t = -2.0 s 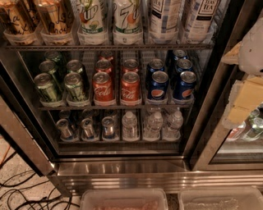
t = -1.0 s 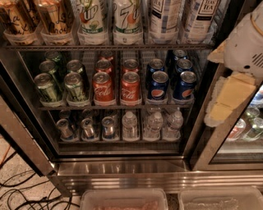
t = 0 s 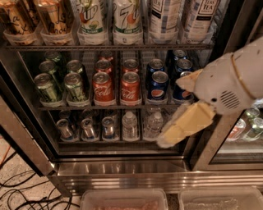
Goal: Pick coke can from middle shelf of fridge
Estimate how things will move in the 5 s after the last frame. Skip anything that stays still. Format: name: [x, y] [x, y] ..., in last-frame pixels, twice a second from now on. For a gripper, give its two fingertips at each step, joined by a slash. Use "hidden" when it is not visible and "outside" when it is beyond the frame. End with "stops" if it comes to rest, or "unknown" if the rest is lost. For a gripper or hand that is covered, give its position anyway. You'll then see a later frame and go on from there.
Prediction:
robot gripper: [161, 143]/[177, 82] [136, 149]/[161, 89] [117, 142]/[150, 85] [114, 140]/[149, 86] [114, 131]/[151, 81] [116, 125]/[153, 77] [117, 127]/[154, 79] [115, 125]/[154, 81] [115, 121]/[159, 84] [110, 128]/[155, 93] [107, 128]/[153, 93]

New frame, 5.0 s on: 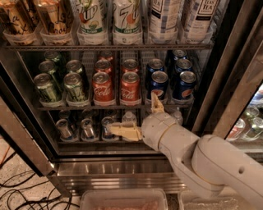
robot gripper: [107, 128]/[153, 93] [92, 131]/[142, 98] [78, 135]/[130, 102] [76, 132]/[126, 103] [80, 129]/[129, 99] [86, 124]/[131, 96] [90, 118]/[126, 97] [97, 112]/[119, 99] [95, 113]/[120, 98] [90, 114]/[123, 94] [89, 110]/[119, 89]

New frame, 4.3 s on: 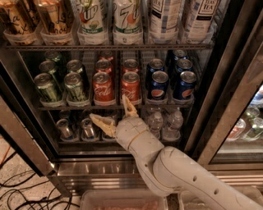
red coke can: [103, 88] [103, 88] [103, 88] [103, 88] [103, 88] [102, 87] [102, 87] [103, 87] [103, 87] [102, 82] [101, 77]
red coke can: [105, 74] [105, 74] [105, 74] [105, 74] [105, 74] [103, 74] [102, 73] [99, 73] [99, 73] hidden hidden
robot gripper: [90, 115]/[124, 96] [90, 111]/[120, 91] [89, 107]/[117, 86] [88, 102]/[115, 82] [87, 98]/[114, 80] [87, 95]/[113, 78] [88, 94]/[113, 78] [89, 93]/[112, 79] [90, 93]/[112, 80] [89, 88]/[112, 75] [89, 82]/[111, 70]

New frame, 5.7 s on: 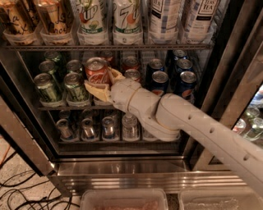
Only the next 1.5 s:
red coke can: [98, 74] [99, 90] [101, 103] [102, 115]
robot gripper: [85, 82]/[108, 68] [89, 99]/[110, 82] [91, 114]/[110, 93] [93, 127]/[111, 103]

